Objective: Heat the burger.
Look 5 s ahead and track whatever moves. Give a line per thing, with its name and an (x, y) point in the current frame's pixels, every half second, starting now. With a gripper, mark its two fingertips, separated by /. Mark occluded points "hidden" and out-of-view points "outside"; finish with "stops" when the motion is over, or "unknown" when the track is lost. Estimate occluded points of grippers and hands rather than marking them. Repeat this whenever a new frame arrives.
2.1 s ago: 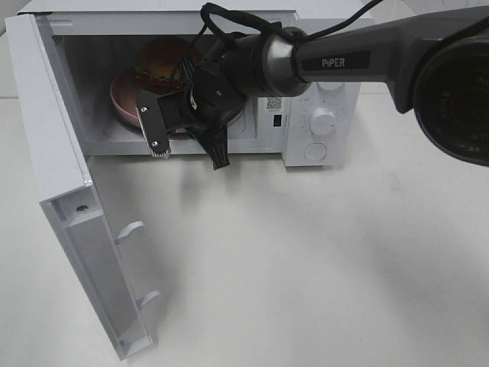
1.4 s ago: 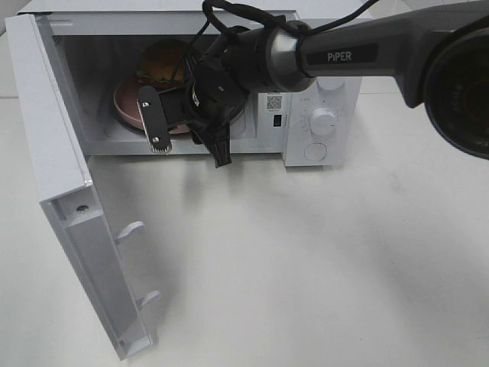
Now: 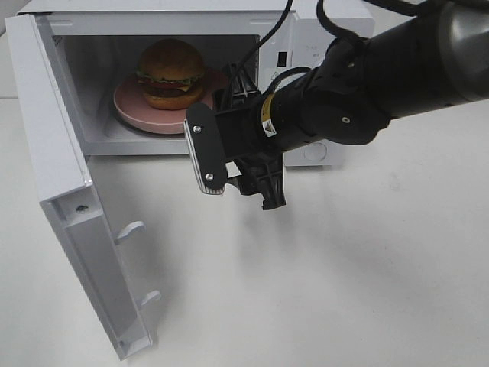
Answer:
right gripper: (227, 180)/(222, 122) (239, 181)/(248, 124) (251, 183)/(274, 126) (292, 200)/(326, 141) (342, 222)/(383, 159) (429, 254)/(456, 193) outside outside outside outside outside

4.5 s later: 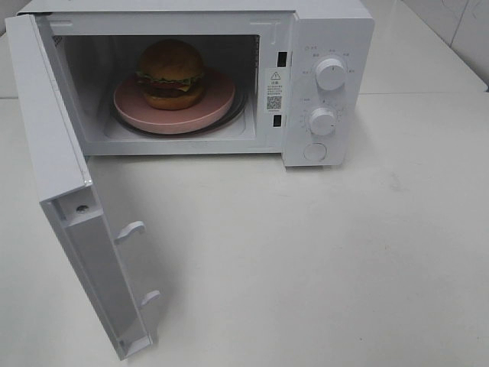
white microwave door: (71, 182) (71, 182) (71, 182) (71, 182) (71, 182) (71, 182) (71, 182) (71, 182) (71, 182) (75, 180) (92, 172)

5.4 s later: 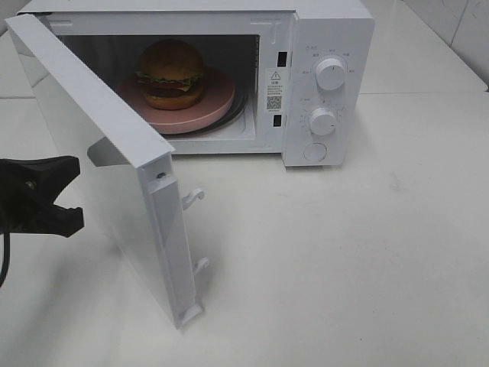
white microwave door: (106, 165) (144, 138) (159, 114) (160, 104) (160, 97) stops
left gripper: (74, 160)/(79, 167) (128, 146)/(134, 154) (169, 109)/(173, 117) (196, 88)/(202, 94) (218, 79)/(225, 84) (235, 87)/(241, 92) (252, 95)/(257, 100) (267, 143)/(275, 146) (224, 223)/(232, 217) (126, 208)/(135, 200) (20, 166)/(30, 157)

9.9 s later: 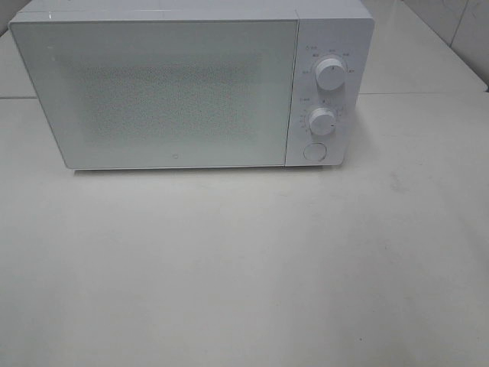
right gripper: outside outside (441, 72)/(449, 60) (430, 97)/(462, 90) (407, 133)/(475, 134) (360, 130)/(429, 132) (312, 127)/(384, 130) (296, 120)/(365, 123) (291, 111)/(357, 114) (291, 113)/(355, 114) (291, 115)/(353, 115)

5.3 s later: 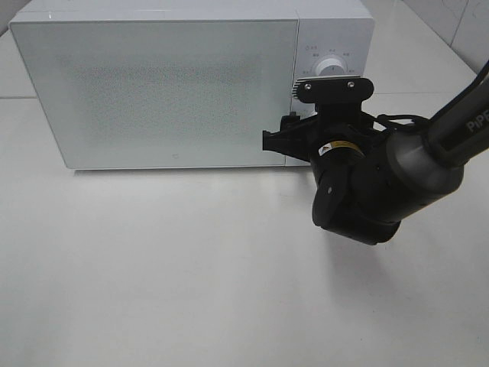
right gripper: (293, 115)/(352, 115) (300, 115)/(345, 119) (308, 115)/(338, 122) (315, 110)/(331, 130) (321, 108)/(324, 132) (325, 108)/(319, 133) (325, 108)/(319, 133) (325, 107)/(319, 135) (315, 104)/(313, 146) (290, 110)/(304, 161) (272, 122)/(303, 164)

